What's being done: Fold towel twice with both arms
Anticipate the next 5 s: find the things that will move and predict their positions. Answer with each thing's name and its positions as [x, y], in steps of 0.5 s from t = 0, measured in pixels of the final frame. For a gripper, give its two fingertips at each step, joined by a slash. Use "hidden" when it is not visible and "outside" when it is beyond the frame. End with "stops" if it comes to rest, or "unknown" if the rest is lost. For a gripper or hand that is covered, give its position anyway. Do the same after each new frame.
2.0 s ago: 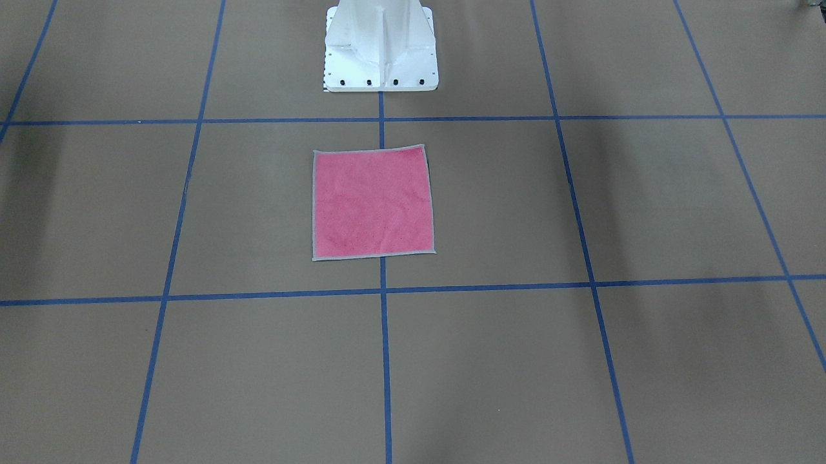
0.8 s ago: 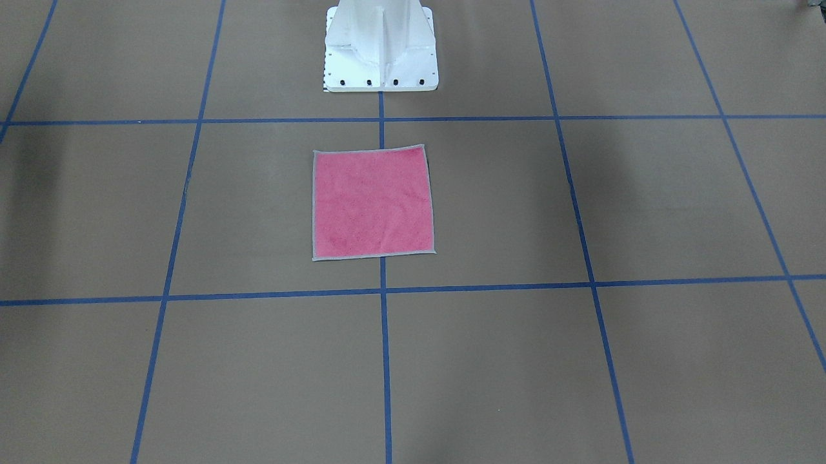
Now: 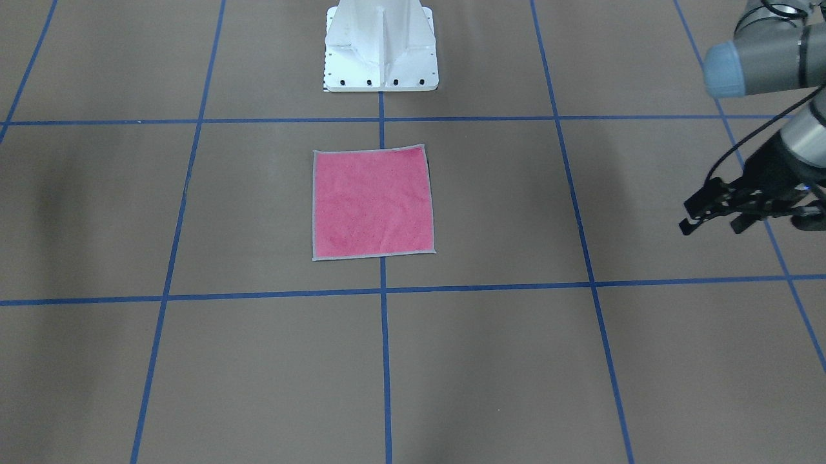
robot's left gripper: [738, 230]/[689, 231] [574, 203]/[537, 208] [477, 163]/[446, 169] [437, 147]/[407, 152] [431, 151]/[401, 156] [427, 148]/[400, 153] [419, 150]/[402, 153] [409, 151]/[409, 151] stops
robot's right gripper: outside [50, 236]/[3, 242] [150, 207]/[112, 216] [177, 199]/[140, 208] [181, 198]/[143, 208] [181, 198]/[143, 208] [181, 198]/[144, 207] [204, 189]/[167, 198] [284, 172]/[247, 178] [328, 158]/[293, 162] [335, 153]/[301, 156]

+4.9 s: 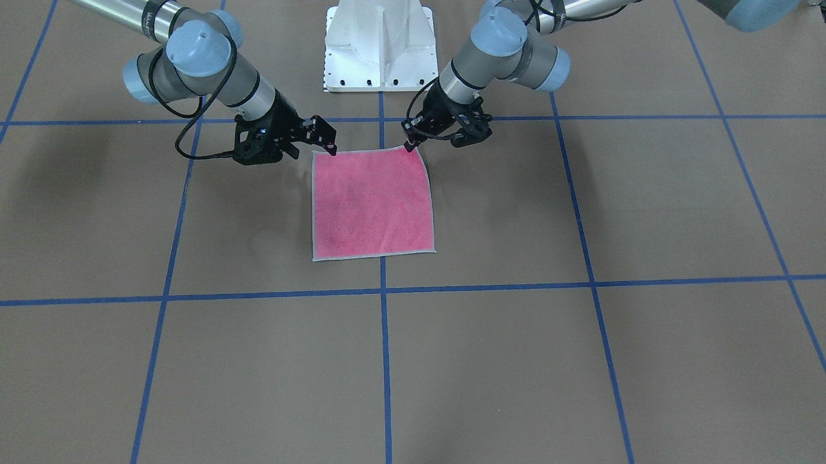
pink and gray towel: [373, 202] [373, 202] [373, 202] [373, 202] [373, 202] [373, 202] [374, 206] [374, 210] [374, 219] [374, 228] [375, 229]
robot's left gripper: [407, 150]/[407, 150] [407, 150]/[407, 150] [407, 150]/[407, 150] [407, 150]/[407, 150] [407, 149]/[407, 149] [404, 146]/[404, 146] [405, 148]/[404, 148] [409, 166]/[409, 166] [408, 190]/[407, 190] [421, 208]/[421, 208] [426, 214]/[425, 214]
robot's right gripper: [335, 153]/[301, 156] [335, 153]/[304, 156] [337, 152]/[308, 155] [337, 154]/[310, 157] [334, 157]/[314, 159] [326, 158]/[325, 158] [328, 160]/[328, 160] [333, 177]/[332, 177] [329, 196]/[328, 196] [320, 209]/[320, 209] [319, 221]/[319, 221]

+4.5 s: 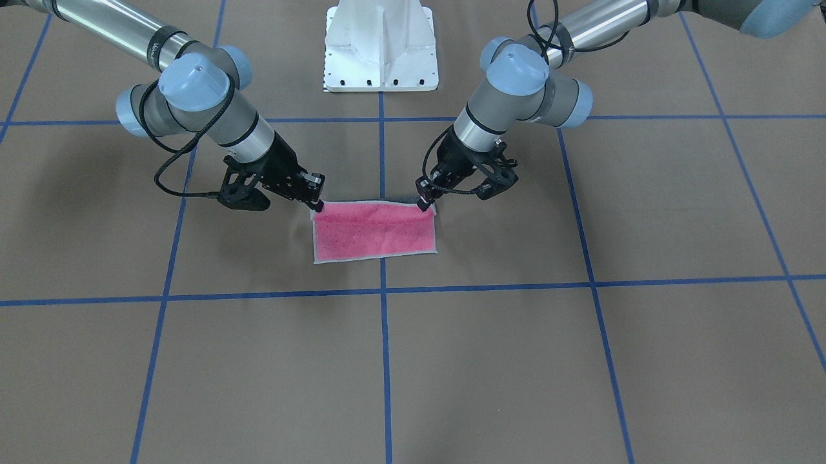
robot's left gripper: [421, 208]/[421, 209] [426, 214]/[425, 214] [428, 217]/[427, 217] [429, 219]/[429, 219] [419, 223]/[419, 223] [422, 227]/[418, 229] [429, 226]/[415, 232] [451, 226]/[423, 242] [479, 234]/[451, 253] stops
robot's right gripper: [320, 209]/[320, 209] [319, 221]/[319, 221] [314, 229]/[314, 229] [316, 233]/[316, 233] [318, 235]/[317, 235] [322, 235]/[316, 235] [329, 239]/[296, 234] [329, 235]/[293, 228] [322, 233]/[285, 223] [331, 222]/[295, 213] [333, 217]/[299, 208]

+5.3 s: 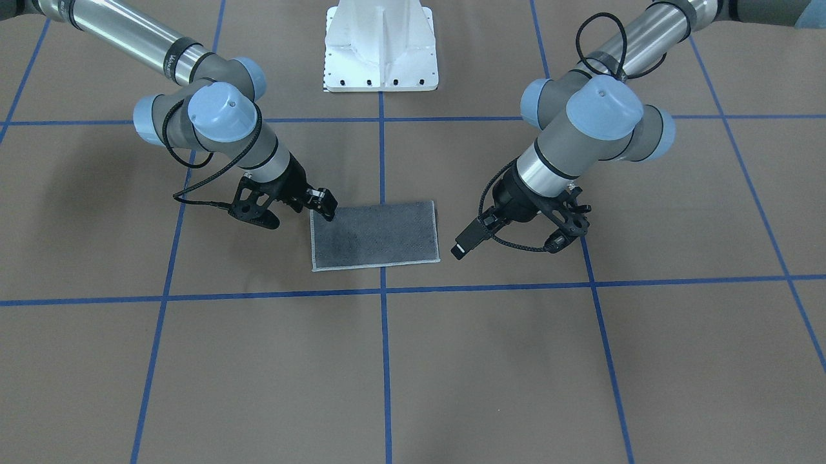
pink and gray towel: [376, 236] [378, 222] [381, 208] [383, 193] [403, 183] [411, 182] stops
robot's left gripper: [484, 236]/[456, 255] [486, 237]/[458, 257] [494, 243]/[467, 263] [503, 246]/[476, 267] [520, 251]/[493, 270] [534, 253]/[507, 273] [535, 254]/[508, 273] [529, 251]/[501, 270] [489, 225]/[462, 245] [443, 188]/[416, 205] [430, 176]/[403, 192]
robot's right gripper: [331, 218]/[303, 210] [322, 215]/[318, 213] [333, 189]/[332, 189] [364, 141]/[364, 141] [407, 129]/[406, 129] [433, 133]/[432, 133] [447, 131]/[429, 131] [450, 136]/[409, 136] [379, 181]/[338, 179] [314, 207]/[272, 206] [304, 213]/[262, 213]

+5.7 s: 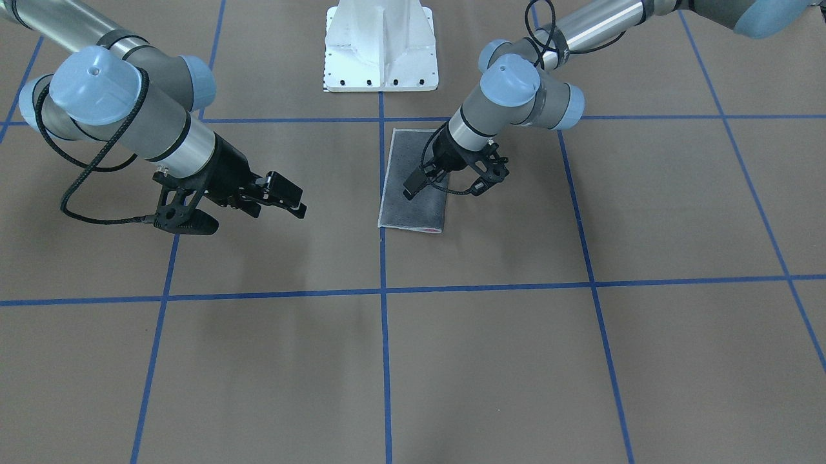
robot's left gripper: [434, 181]/[407, 197] [438, 184]/[411, 200] [449, 189]/[422, 205] [460, 179]/[434, 194] [459, 154]/[432, 166] [455, 136]/[428, 146] [452, 134]/[426, 144] [442, 139]/[431, 144] [435, 141]/[435, 141] [415, 134]/[414, 134] [423, 159]/[423, 159]

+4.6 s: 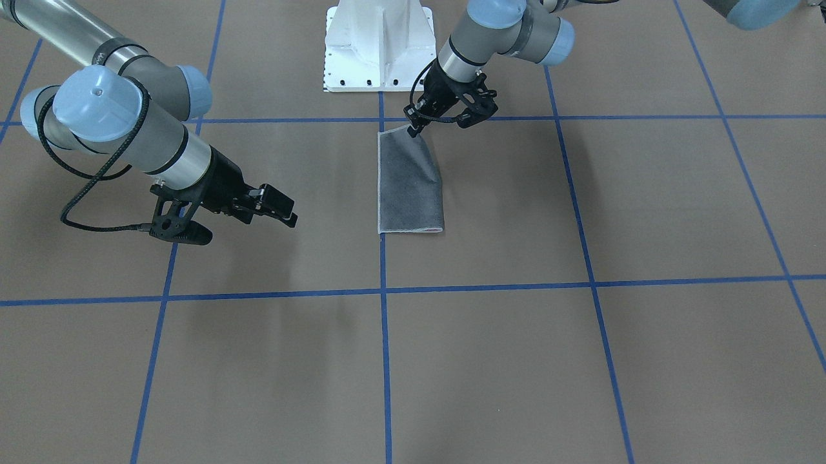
pink and gray towel: [409, 182] [408, 195] [407, 207] [407, 220] [407, 224] [407, 226] [407, 228] stops
robot's left gripper: [411, 136]/[411, 136] [428, 168]/[428, 168] [416, 177]/[415, 177] [405, 193]/[405, 193] [408, 213]/[408, 213] [411, 228]/[411, 228] [418, 247]/[418, 247] [419, 240]/[411, 258] [420, 238]/[408, 264] [417, 259]/[406, 286] [430, 277]/[420, 306]

